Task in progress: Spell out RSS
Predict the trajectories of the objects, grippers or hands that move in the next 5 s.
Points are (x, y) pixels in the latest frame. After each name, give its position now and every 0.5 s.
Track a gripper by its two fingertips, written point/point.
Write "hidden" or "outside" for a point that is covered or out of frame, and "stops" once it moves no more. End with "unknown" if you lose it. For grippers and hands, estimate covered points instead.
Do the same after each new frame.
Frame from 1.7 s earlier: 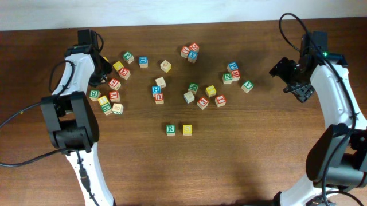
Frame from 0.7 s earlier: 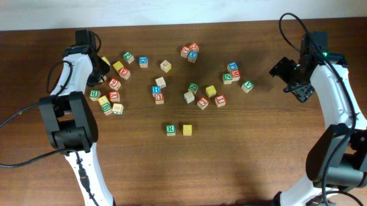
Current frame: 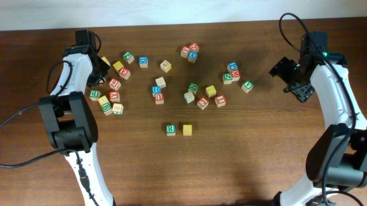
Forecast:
yellow S block: (102, 78) hidden hidden hidden hidden hidden (204, 132) stops
robot's left gripper: (97, 81)/(101, 77) (94, 60)/(98, 57) (173, 83)/(178, 82) (209, 126)/(214, 126) (199, 130)/(209, 130) (199, 121)/(214, 120) (165, 84)/(197, 78) (109, 105)/(142, 94) (86, 109)/(116, 91) (106, 128)/(134, 115) (111, 135)/(138, 123)
robot's right gripper: (275, 75)/(295, 93) (275, 75)/(295, 93) (275, 75)/(295, 93) (275, 75)/(295, 93) (275, 75)/(295, 93) (275, 75)/(295, 93) (275, 75)/(295, 93) (275, 75)/(295, 93) (275, 75)/(295, 93) (276, 70)/(295, 88) (258, 69)/(274, 88)

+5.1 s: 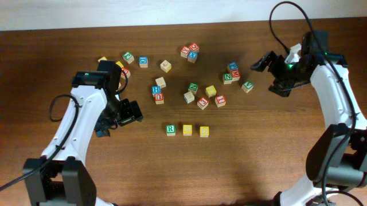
yellow S block: (204, 132) (204, 132) (204, 132) (204, 132) (202, 131) (201, 130) (201, 130) (199, 130) (196, 130) (194, 130) (193, 130)
robot's left gripper: (111, 134)/(138, 122) (114, 131)/(137, 121) (136, 121)/(136, 121) (145, 123)/(145, 123) (152, 130)/(152, 130) (160, 131)/(160, 131) (161, 130)/(161, 130) (162, 130)/(162, 130) (164, 130)/(164, 130) (168, 130)/(168, 130) (168, 130)/(168, 130)
robot's right gripper: (251, 69)/(267, 86) (260, 97)/(280, 103) (239, 125)/(240, 126) (220, 133)/(220, 133) (209, 136)/(209, 136) (209, 134)/(209, 134) (208, 132)/(208, 132) (203, 132)/(203, 132) (201, 130)/(201, 130) stops

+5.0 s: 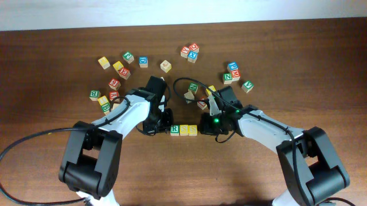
robot's left gripper: (168, 130)/(168, 130) (167, 131)/(167, 131) (167, 131)/(167, 131) (167, 131)/(167, 131) (167, 131)/(167, 131) (160, 134)/(160, 134) (142, 123)/(142, 123) (126, 127)/(152, 119) (126, 124)/(153, 115) (125, 112)/(152, 104) (125, 108)/(152, 100)
robot's right gripper: (200, 129)/(200, 129) (198, 130)/(198, 130) (198, 130)/(198, 130) (198, 130)/(198, 130) (198, 130)/(198, 130) (200, 134)/(201, 134) (211, 134)/(211, 134) (223, 127)/(223, 127) (211, 120)/(237, 122) (211, 106)/(237, 108) (208, 107)/(234, 109)

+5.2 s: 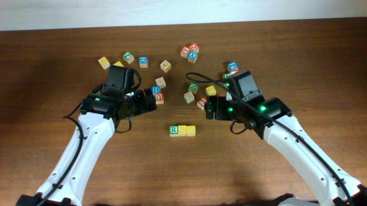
robot's left gripper: (125, 109)/(152, 100) (108, 120)/(134, 107) (96, 130)/(122, 114) (90, 135)/(115, 117) stops
robot's right gripper: (205, 105)/(230, 107) (202, 107)/(202, 107) (181, 108)/(181, 108) (181, 113)/(181, 113) (181, 118)/(182, 118) (181, 121)/(181, 121) stops

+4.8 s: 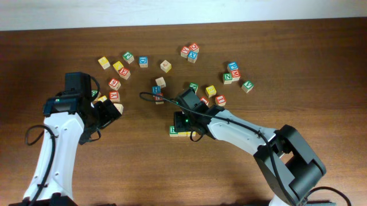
robot's left gripper: (90, 135)/(115, 117) (90, 135)/(115, 117) (90, 135)/(115, 117) (90, 135)/(115, 117) (91, 134)/(116, 116) (143, 117)/(143, 117) (159, 128)/(159, 128) (163, 132)/(163, 132) (166, 133)/(166, 133) stops
robot's right gripper: (180, 124)/(181, 124) (177, 120)/(178, 120) (179, 122)/(179, 122) (178, 123)/(178, 123) (183, 109)/(183, 109) (226, 121)/(226, 121) (210, 131)/(211, 131) (201, 133)/(201, 133) (197, 132)/(197, 132) stops

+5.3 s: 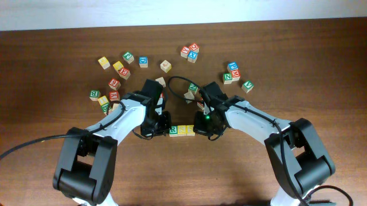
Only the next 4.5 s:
robot's left gripper: (167, 133)/(167, 133) (157, 135)/(157, 135) (121, 129)/(145, 123) (117, 131)/(147, 124) stops
robot's right gripper: (198, 132)/(198, 132) (205, 132)/(205, 132) (235, 137)/(243, 138) (248, 161)/(279, 164) (248, 161)/(279, 164) (267, 139)/(301, 142) (256, 132)/(288, 126) (248, 128)/(277, 120) (246, 126)/(275, 116) (248, 127)/(276, 121)

